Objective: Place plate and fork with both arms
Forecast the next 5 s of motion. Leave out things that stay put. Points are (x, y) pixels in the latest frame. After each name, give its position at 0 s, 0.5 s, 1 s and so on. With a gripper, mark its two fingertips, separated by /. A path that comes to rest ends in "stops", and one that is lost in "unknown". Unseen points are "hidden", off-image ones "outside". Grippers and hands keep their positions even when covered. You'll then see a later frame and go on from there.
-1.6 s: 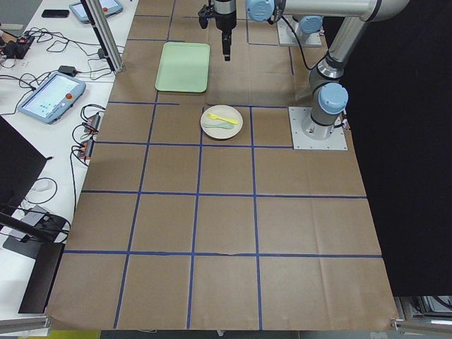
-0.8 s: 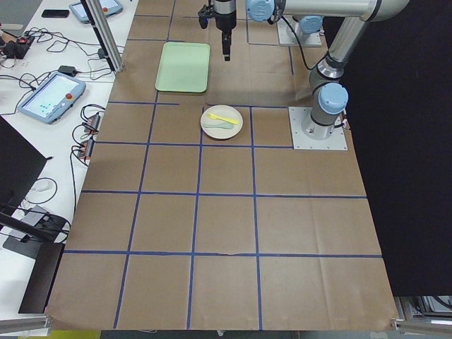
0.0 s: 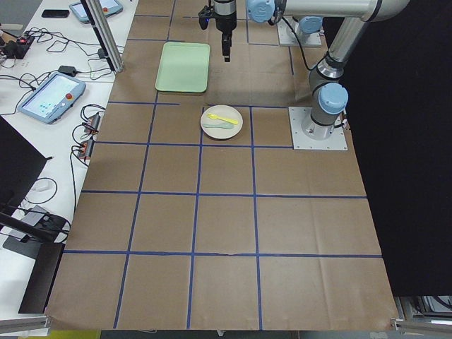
round white plate: (222, 122) (222, 122) (222, 122) (222, 122) (222, 122) (222, 122) (222, 122) (221, 121) (215, 109) (208, 97) (202, 85)
yellow plastic fork: (222, 119) (222, 119) (222, 119) (222, 119) (222, 119) (222, 119) (222, 119) (222, 117) (215, 106) (209, 94) (203, 83)
pale green spoon: (218, 126) (218, 126) (218, 126) (218, 126) (218, 126) (218, 126) (218, 126) (218, 124) (212, 112) (206, 99) (201, 88)
robot's left gripper: (227, 62)/(229, 49) (230, 88)/(233, 73) (222, 120)/(225, 104) (215, 140)/(218, 123) (215, 146)/(216, 128) (216, 144)/(217, 130) (217, 143)/(218, 132) (218, 139)/(218, 137) (217, 138)/(217, 137) (212, 126)/(212, 125) (198, 99)/(198, 98)

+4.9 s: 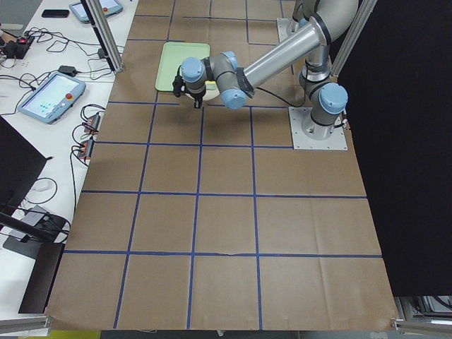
round white plate: (203, 86) (194, 76) (186, 66) stops
yellow plastic fork: (203, 83) hidden hidden hidden hidden hidden hidden hidden (182, 64) stops
pale green spoon: (201, 88) hidden hidden hidden hidden hidden hidden hidden (182, 68) stops
robot's left gripper: (200, 102)/(200, 101) (186, 82)/(186, 82) (178, 80)/(178, 80) (175, 80)/(176, 79) (176, 79)/(176, 79) (177, 79)/(177, 77) (176, 79)/(177, 73) (182, 68)/(186, 52) (211, 52)/(214, 37) (241, 56)/(243, 41) (241, 63)/(242, 48)
robot's right gripper: outside outside outside outside outside outside outside outside outside outside (212, 1)/outside

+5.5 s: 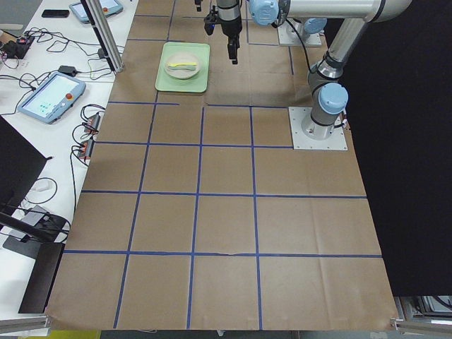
robot's right gripper: (199, 12)/(200, 2) (184, 33)/(185, 23) (179, 46)/(181, 36) (179, 56)/(180, 45) (181, 60)/(182, 53) (182, 64)/(183, 58) (183, 65)/(184, 60) (184, 67)/(184, 62) stops

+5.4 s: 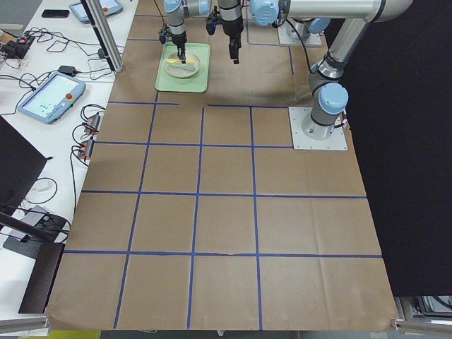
yellow plastic fork: (181, 61) (182, 52) (183, 43) (183, 40) (184, 44) (185, 48) stops
robot's right gripper: (183, 64)/(183, 61) (183, 53)/(183, 51) (183, 44)/(184, 42) (187, 42)/(187, 40) (187, 48)/(188, 46) (187, 50)/(188, 48) (184, 47)/(186, 38) (189, 28)/(190, 18) (207, 8)/outside outside outside

